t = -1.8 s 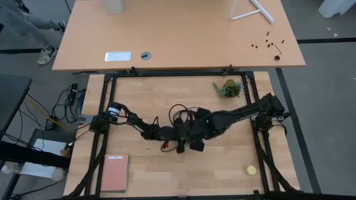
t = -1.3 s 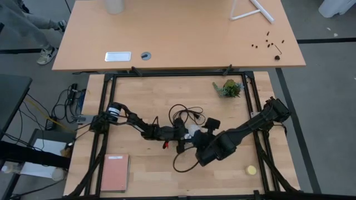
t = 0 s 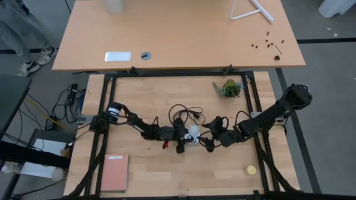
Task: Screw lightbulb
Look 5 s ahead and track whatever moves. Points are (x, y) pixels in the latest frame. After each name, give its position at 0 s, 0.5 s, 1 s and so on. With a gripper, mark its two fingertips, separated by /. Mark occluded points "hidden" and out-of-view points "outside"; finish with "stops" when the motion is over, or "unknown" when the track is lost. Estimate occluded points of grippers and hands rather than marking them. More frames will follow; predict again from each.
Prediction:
robot's right gripper: (197, 137)/(202, 126) (196, 140)/(199, 128) (196, 144)/(198, 131) (197, 147)/(199, 135) (194, 144)/(196, 132) (194, 150)/(195, 137) (200, 146)/(203, 132) (201, 142)/(202, 128) (196, 142)/(195, 128) (193, 138)/(191, 125) (195, 139)/(190, 126)

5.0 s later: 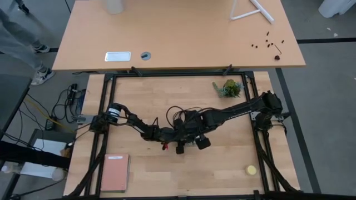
robot's right gripper: (195, 139)/(190, 127) (193, 139)/(190, 129) (190, 137)/(193, 127) (187, 129)/(195, 124) (185, 125)/(192, 119) (196, 126)/(200, 116) (198, 138)/(200, 129) (195, 139)/(196, 129) (199, 145)/(199, 136) (200, 138)/(199, 126) (194, 139)/(191, 127)

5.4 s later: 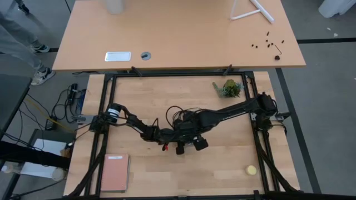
robot's right gripper: (194, 140)/(189, 129) (194, 138)/(190, 129) (193, 137)/(192, 128) (190, 136)/(193, 127) (188, 134)/(195, 128) (186, 136)/(192, 126) (193, 131)/(198, 118) (195, 140)/(199, 127) (194, 138)/(194, 125) (195, 142)/(193, 129) (199, 150)/(196, 137)

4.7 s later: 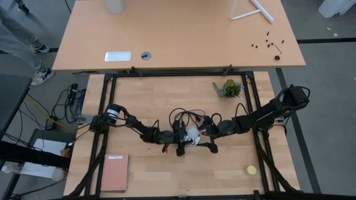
robot's right gripper: (196, 145)/(194, 132) (200, 151)/(197, 138) (199, 142)/(199, 129) (195, 139)/(194, 126) (192, 141)/(189, 128) (191, 138)/(188, 128) (192, 137)/(191, 128) (189, 135)/(193, 127) (186, 135)/(191, 127) (185, 135)/(189, 123) (193, 136)/(197, 124)

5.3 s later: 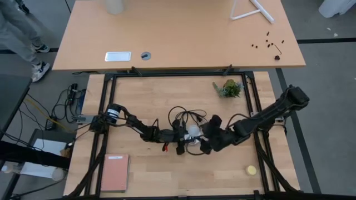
robot's left gripper: (191, 134)/(193, 140) (191, 134)/(193, 140) (192, 134)/(193, 140) (192, 133)/(193, 140) (192, 133)/(193, 142) (193, 133)/(194, 141) (193, 128)/(194, 136) stops
robot's right gripper: (195, 137)/(200, 127) (197, 137)/(201, 127) (199, 138)/(202, 129) (198, 139)/(200, 130) (198, 140)/(200, 132) (198, 142)/(202, 133) (199, 142)/(204, 133) (195, 140)/(200, 130) (191, 133)/(201, 126) (190, 135)/(199, 129) (188, 133)/(197, 125)

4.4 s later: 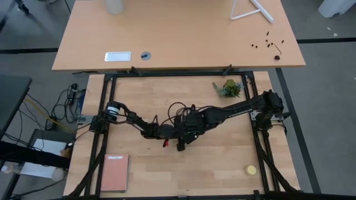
robot's right gripper: (189, 136)/(198, 129) (189, 133)/(198, 126) (186, 132)/(195, 125) (187, 131)/(196, 125) (186, 127)/(195, 122) (187, 129)/(194, 124) (191, 133)/(191, 124) (196, 130)/(187, 126) (194, 134)/(188, 121) (187, 130)/(194, 120) (185, 131)/(196, 125)

